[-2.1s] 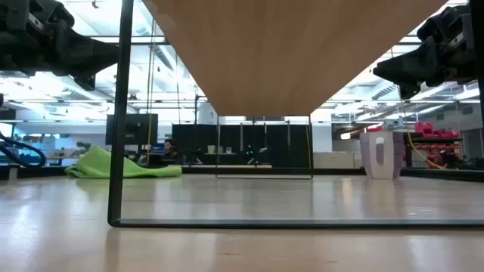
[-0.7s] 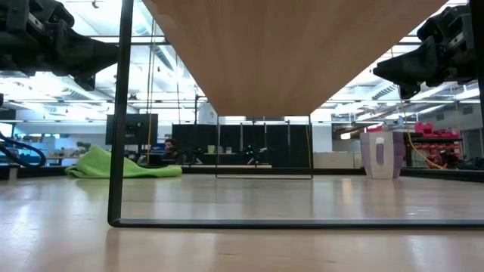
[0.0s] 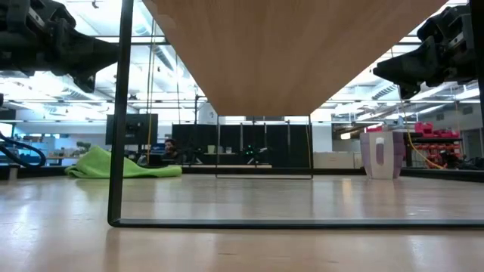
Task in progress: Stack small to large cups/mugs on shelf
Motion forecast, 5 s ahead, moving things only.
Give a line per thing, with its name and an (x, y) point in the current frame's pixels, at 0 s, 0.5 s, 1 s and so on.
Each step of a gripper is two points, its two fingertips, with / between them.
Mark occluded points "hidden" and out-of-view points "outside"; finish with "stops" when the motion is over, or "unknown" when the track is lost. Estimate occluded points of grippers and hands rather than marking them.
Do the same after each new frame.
left gripper: (122, 48)/(122, 57) (121, 30)/(121, 42) (121, 25)/(121, 37) (120, 28)/(120, 38) (119, 24)/(119, 32) (119, 24)/(119, 33) (120, 24)/(121, 34) (121, 23)/(121, 34) (122, 29)/(122, 41) stops
right gripper: (373, 72)/(377, 64) (379, 63)/(383, 52) (388, 50)/(392, 33) outside outside outside outside (394, 90)/(402, 89) (389, 115)/(398, 116) (392, 134)/(402, 134) (391, 139)/(400, 140)

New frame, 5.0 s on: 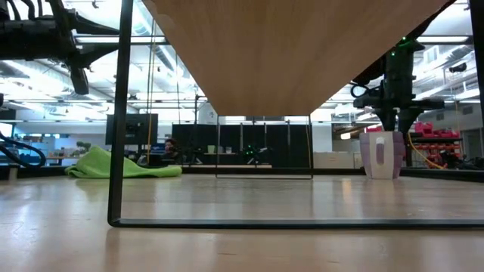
purple and white cup: (382, 155) (379, 155) (376, 139) (374, 107) hidden hidden hidden hidden hidden hidden hidden
right gripper: (391, 139)/(400, 140) (393, 140)/(396, 140) (391, 123)/(394, 123) (388, 91)/(391, 91) outside outside outside outside outside outside outside

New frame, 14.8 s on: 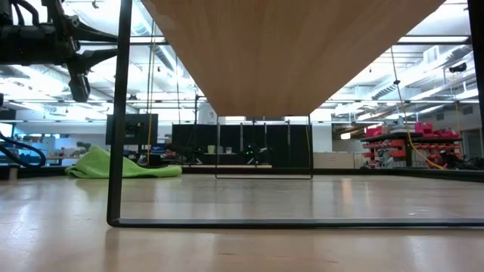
left gripper: (122, 39)/(122, 51) (122, 38)/(122, 49) (122, 22)/(123, 33) outside outside outside outside outside outside outside outside

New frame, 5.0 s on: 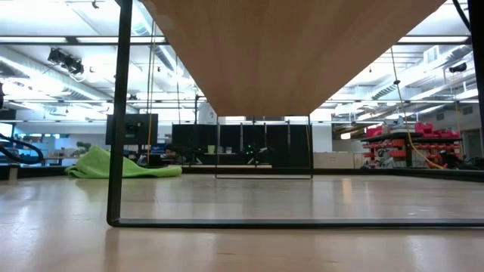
left gripper: outside outside outside outside outside outside outside (178, 26)/(168, 38) (116, 25)/(78, 48) outside outside

